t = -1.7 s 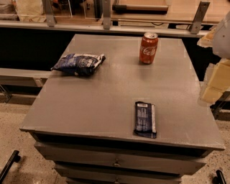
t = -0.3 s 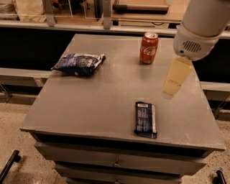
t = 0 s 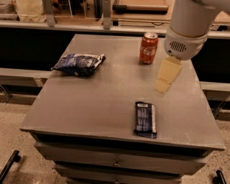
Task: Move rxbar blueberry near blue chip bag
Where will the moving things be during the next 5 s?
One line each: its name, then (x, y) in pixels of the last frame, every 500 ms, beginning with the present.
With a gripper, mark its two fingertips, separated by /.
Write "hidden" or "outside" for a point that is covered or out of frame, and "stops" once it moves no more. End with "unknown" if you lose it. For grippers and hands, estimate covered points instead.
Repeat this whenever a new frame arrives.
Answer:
robot gripper with yellow fingers: (159, 94)/(183, 48) (154, 90)/(186, 53) (147, 91)/(189, 63) (139, 95)/(191, 76) (133, 102)/(192, 87) (129, 109)/(191, 98) (128, 116)/(191, 109) (125, 121)/(188, 113) (123, 126)/(185, 117) (125, 127)/(173, 121) (130, 127)/(164, 122)

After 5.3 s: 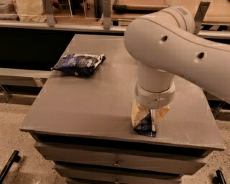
dark blue rxbar blueberry bar: (145, 119) (147, 118) (146, 109) (142, 94) (120, 76) (97, 62) (81, 53) (83, 48) (87, 48) (91, 52) (93, 59)
robot gripper with yellow fingers: (134, 126)/(158, 122) (136, 127)/(159, 122) (137, 118)/(158, 114) (134, 103)/(154, 99) (112, 85)/(132, 80) (89, 70)/(108, 65) (73, 60)/(91, 57) (74, 54)/(92, 51) (78, 53)/(96, 51) (82, 56)/(100, 53) (83, 61)/(102, 57)

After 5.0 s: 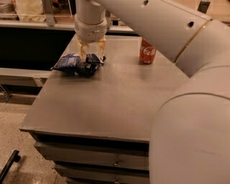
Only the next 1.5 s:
robot gripper with yellow fingers: (83, 61)/(102, 57) (69, 60)/(111, 50) (70, 52)/(122, 46) (75, 45)/(129, 45)

